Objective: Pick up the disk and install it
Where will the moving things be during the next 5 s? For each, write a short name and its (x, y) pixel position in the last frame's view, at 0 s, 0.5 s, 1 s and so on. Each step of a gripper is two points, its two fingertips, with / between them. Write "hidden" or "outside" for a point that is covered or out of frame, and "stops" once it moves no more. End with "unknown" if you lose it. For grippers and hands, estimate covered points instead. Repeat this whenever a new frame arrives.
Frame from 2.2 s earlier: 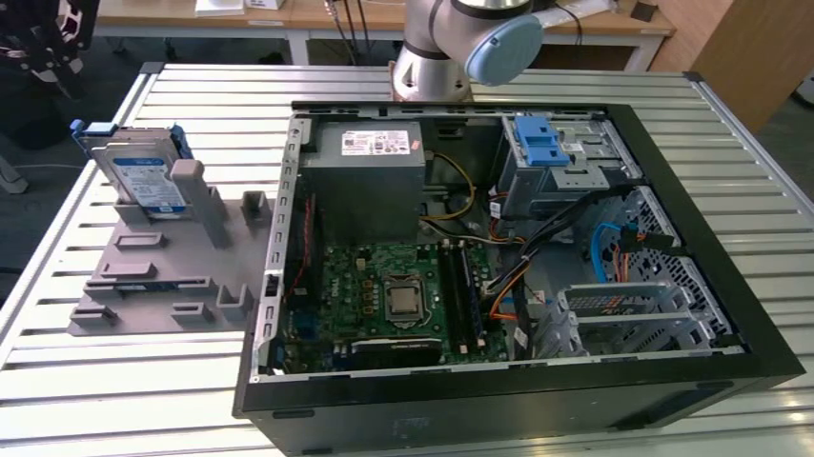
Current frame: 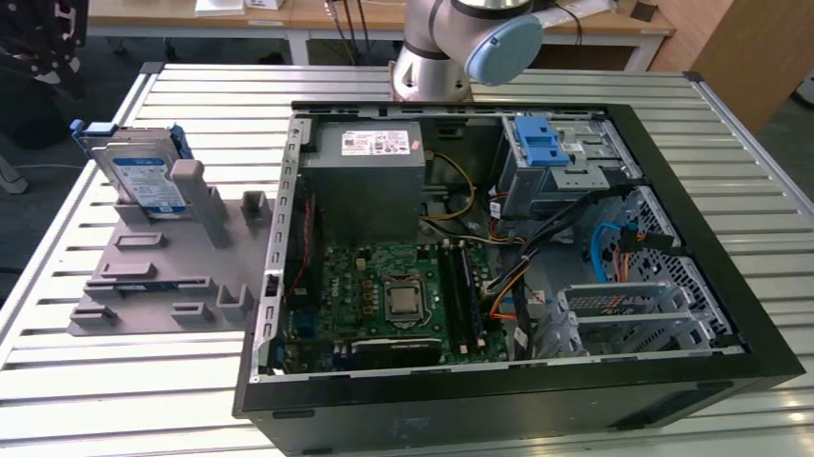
gripper: (79, 102)/(78, 102) (79, 103)/(78, 103) (79, 104)/(79, 104) (85, 103)/(80, 107) (91, 99)/(77, 114) (95, 94)/(73, 119) (97, 98)/(76, 124) (96, 100)/(77, 126) (98, 104)/(80, 130) (100, 108)/(83, 134) (102, 108)/(83, 138)

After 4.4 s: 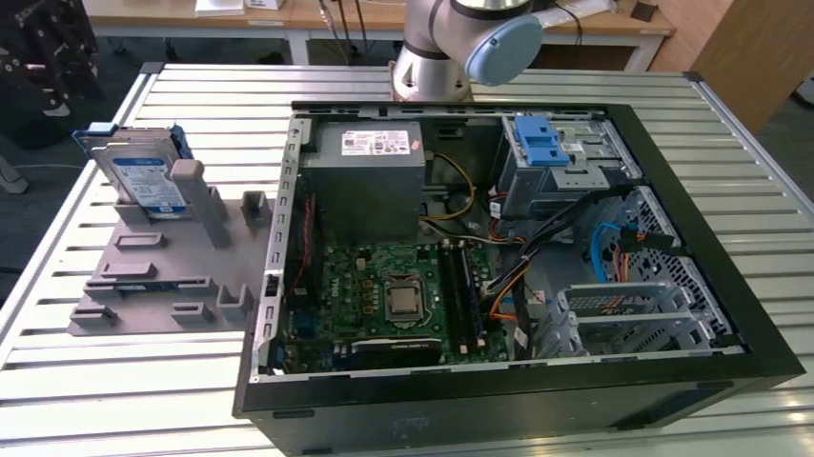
gripper: (100, 107)/(83, 133) (101, 110)/(84, 136) (103, 110)/(85, 140) (105, 110)/(87, 140) (107, 112)/(89, 142) (108, 115)/(91, 145) (109, 118)/(93, 148) (110, 121)/(93, 151) (112, 124)/(95, 153) (114, 127)/(97, 157) (116, 131)/(99, 160)

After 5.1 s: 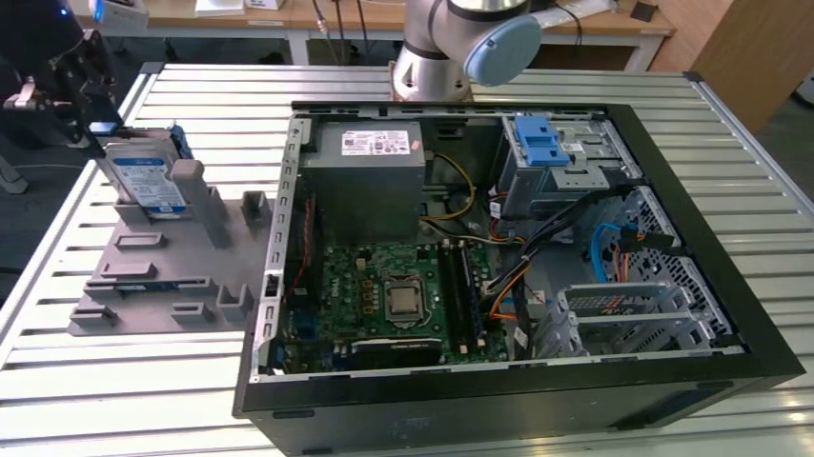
gripper: (116, 132)/(100, 161) (119, 136)/(102, 165) (121, 140)/(105, 169) (122, 146)/(108, 171) stops

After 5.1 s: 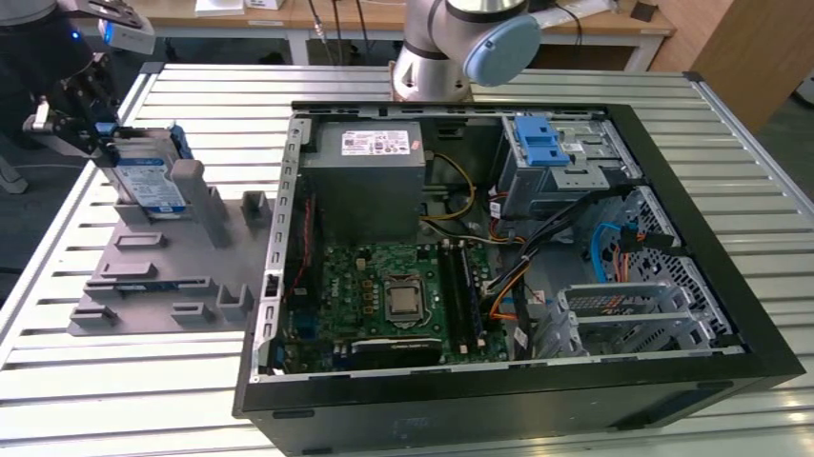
hard disk in blue caddy: (147, 173) (148, 173) (148, 172) (148, 170) (147, 168) (146, 167) (145, 165) (144, 163) (143, 160) stops
gripper: (121, 150)/(111, 170) (121, 153)/(112, 169) (120, 152)/(112, 168) (119, 151)/(111, 167) (118, 149)/(109, 165) (117, 147)/(108, 163) (115, 144)/(106, 160) (113, 141)/(104, 157) (111, 139)/(102, 154) stops

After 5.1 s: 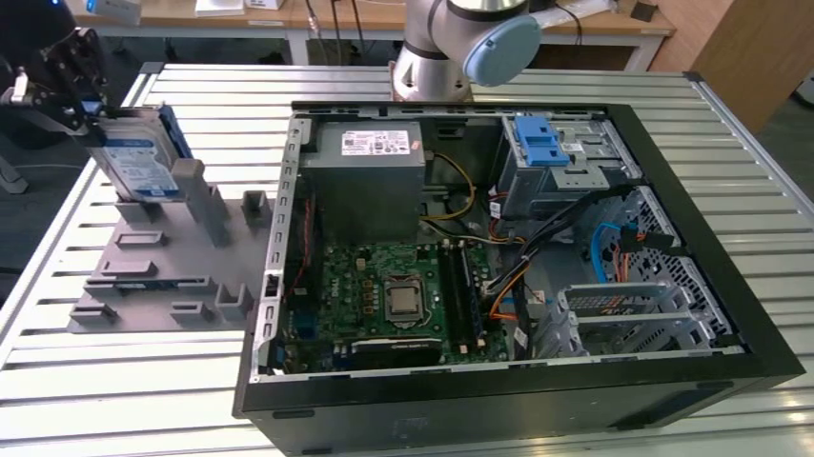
hard disk in blue caddy: (140, 155) (138, 152) (137, 149) (135, 146) (134, 143) (133, 141) (132, 139) (131, 137) (130, 135) stops
gripper: (107, 133)/(98, 149) (106, 130)/(96, 145) (103, 126)/(94, 142) (102, 123)/(92, 139) (100, 121)/(90, 137) (99, 119)/(89, 135) (97, 117)/(87, 133) (95, 113)/(84, 129) stops

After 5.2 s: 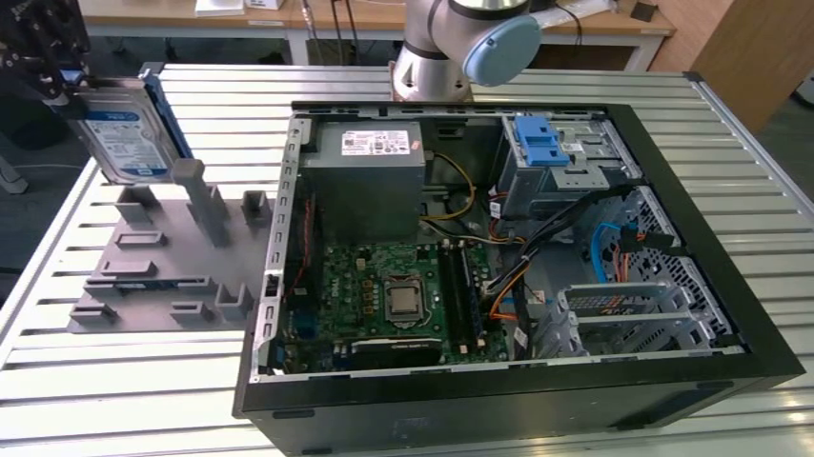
hard disk in blue caddy: (127, 129) (125, 126) (123, 122) (121, 118) (118, 114) (115, 110) (113, 105) (111, 100) (109, 96) (107, 91) (103, 85)
gripper: (90, 106)/(80, 122) (88, 102)/(77, 117) (85, 97)/(74, 113) (82, 93)/(71, 109) (79, 89)/(68, 104) (76, 84)/(65, 100) (73, 79)/(61, 95) (70, 74)/(58, 90) (67, 69)/(55, 85) (64, 64)/(51, 79) (60, 58)/(47, 73)

